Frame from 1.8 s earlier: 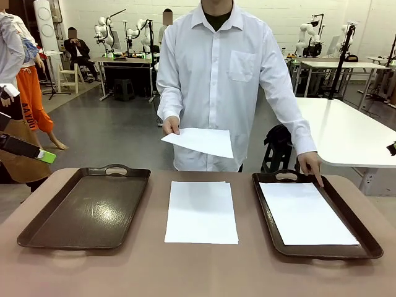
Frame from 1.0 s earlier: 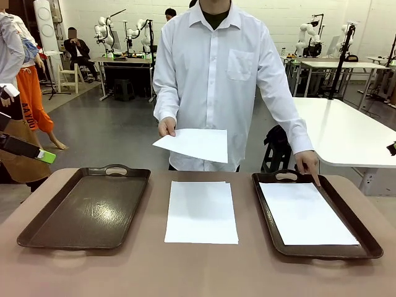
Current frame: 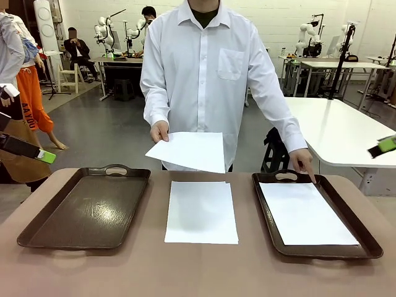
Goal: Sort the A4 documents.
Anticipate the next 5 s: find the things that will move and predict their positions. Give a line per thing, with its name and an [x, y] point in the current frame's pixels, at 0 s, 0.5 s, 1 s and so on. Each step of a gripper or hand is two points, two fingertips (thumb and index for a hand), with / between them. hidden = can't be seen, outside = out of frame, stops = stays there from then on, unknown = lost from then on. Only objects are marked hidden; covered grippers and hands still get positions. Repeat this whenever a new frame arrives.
robot's right gripper: [370, 155]/[378, 148] [311, 151]/[323, 131] [276, 142]/[287, 114] [245, 156]/[248, 131] [233, 162]/[236, 137] [227, 162]/[228, 138] [220, 157]/[221, 133] [214, 160]/[214, 137] [212, 152]/[212, 139] [210, 148]/[210, 143] [210, 145]/[210, 144]

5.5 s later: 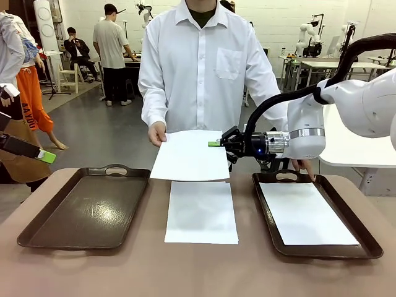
white A4 sheet: [192, 155] [203, 166] [202, 166] [202, 166] [247, 169] [286, 181] [294, 198] [305, 211] [305, 213] stops
hand on the left: [165, 141]/[161, 146] [166, 166]/[165, 170] [158, 167]/[155, 171] [161, 168]/[158, 173] stops
hand on the right: [298, 171]/[314, 182] [298, 171]/[313, 182] [298, 171]/[314, 182] [297, 171]/[313, 182] [298, 170]/[314, 179] [299, 168]/[316, 178] [300, 167]/[318, 176] stops
robot's right gripper: [209, 145]/[209, 145] [210, 145]/[210, 145] [210, 145]/[210, 145] [210, 145]/[210, 145] [253, 145]/[253, 145] [289, 155]/[289, 155] [297, 174]/[297, 173] [310, 190]/[310, 190] [311, 193]/[311, 192] [309, 197]/[309, 197] [317, 203]/[311, 195]

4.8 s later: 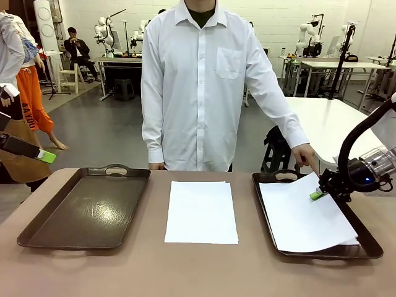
hand on the left: [162, 169]/[158, 173] [162, 169]/[158, 173] [162, 169]/[158, 173] [161, 169]/[157, 173] [160, 168]/[156, 173] [160, 168]/[156, 173] [160, 168]/[156, 173] [160, 168]/[156, 173] [160, 168]/[156, 173] [161, 167]/[158, 171] [170, 159]/[167, 163]
hand on the right: [301, 166]/[319, 176] [301, 166]/[319, 176] [301, 166]/[320, 178] [262, 165]/[272, 169] [237, 166]/[240, 166] [233, 167]/[236, 169] [233, 168]/[236, 170] [233, 168]/[236, 170] [233, 168]/[236, 170] [232, 167]/[235, 169] [230, 162]/[233, 165]
robot's right gripper: [314, 201]/[311, 197] [321, 205]/[310, 192] [336, 204]/[316, 188] [338, 199]/[316, 185] [338, 199]/[316, 185] [338, 199]/[316, 185] [339, 198]/[316, 184] [338, 155]/[315, 156] [324, 144]/[314, 152] [335, 164]/[329, 172] [338, 159]/[333, 167]

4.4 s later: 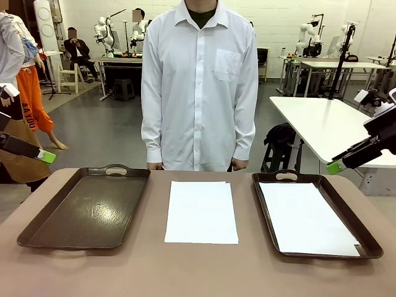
white A4 sheet: [200, 212] [200, 212] [200, 212] [199, 197] [197, 183] [196, 164] [197, 141] [195, 139] [198, 137] [197, 137] [193, 138]
hand on the left: [160, 168]/[156, 173] [168, 161]/[166, 165] [177, 153]/[175, 157] [176, 154]/[173, 158] [175, 155]/[170, 158] [176, 148]/[171, 152] [180, 134]/[175, 138] [179, 133]/[173, 137] [177, 133]/[171, 137] [175, 133]/[169, 136] [173, 133]/[167, 135]
hand on the right: [233, 168]/[236, 170] [230, 163]/[234, 166] [228, 157]/[231, 162] [228, 154]/[230, 164] [228, 151]/[228, 165] [228, 146]/[228, 159] [226, 140]/[230, 145] [224, 138]/[225, 142] [222, 135]/[227, 140] [258, 150]/[269, 157] [306, 170]/[325, 182]

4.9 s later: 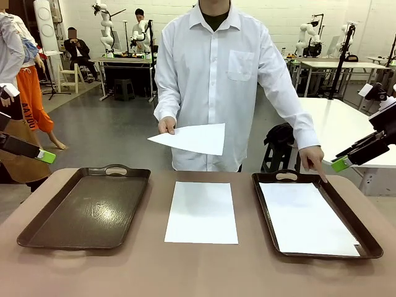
hand on the left: [173, 134]/[168, 135] [171, 133]/[165, 135] [168, 132]/[162, 135] [166, 131]/[160, 134] [166, 131]/[160, 134] [165, 132]/[160, 135] stops
hand on the right: [307, 170]/[326, 182] [303, 169]/[323, 181] [300, 168]/[319, 179] stops
robot's right gripper: [339, 160]/[334, 168] [339, 160]/[334, 168] [339, 160]/[334, 168] [329, 160]/[326, 163] [292, 158]/[293, 151] [261, 153]/[260, 136] [240, 148]/[238, 127] [223, 147]/[220, 125] [213, 147]/[211, 124] [208, 143]/[207, 128] [206, 138]/[206, 134]

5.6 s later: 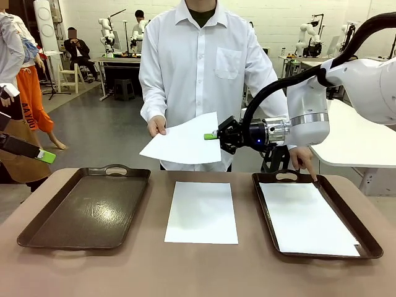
white A4 sheet: [187, 141] [190, 148] [195, 151] [198, 152] [214, 153] [256, 169] [287, 194] [292, 206] [304, 212] stops
hand on the left: [165, 134]/[159, 137] [162, 144]/[157, 148] [160, 160]/[156, 164] [160, 166]/[156, 170] stops
hand on the right: [297, 170]/[316, 181] [297, 169]/[316, 180] [297, 169]/[316, 180] [296, 168]/[315, 179] [296, 166]/[315, 177] [297, 164]/[317, 175] stops
robot's right gripper: [206, 138]/[206, 138] [206, 138]/[206, 137] [206, 138]/[206, 138] [206, 138]/[206, 138] [219, 134]/[219, 134] [268, 152]/[268, 152] [292, 170]/[292, 169] [305, 193]/[305, 192] [317, 202]/[317, 202] [319, 200]/[318, 199] [324, 204]/[316, 198]

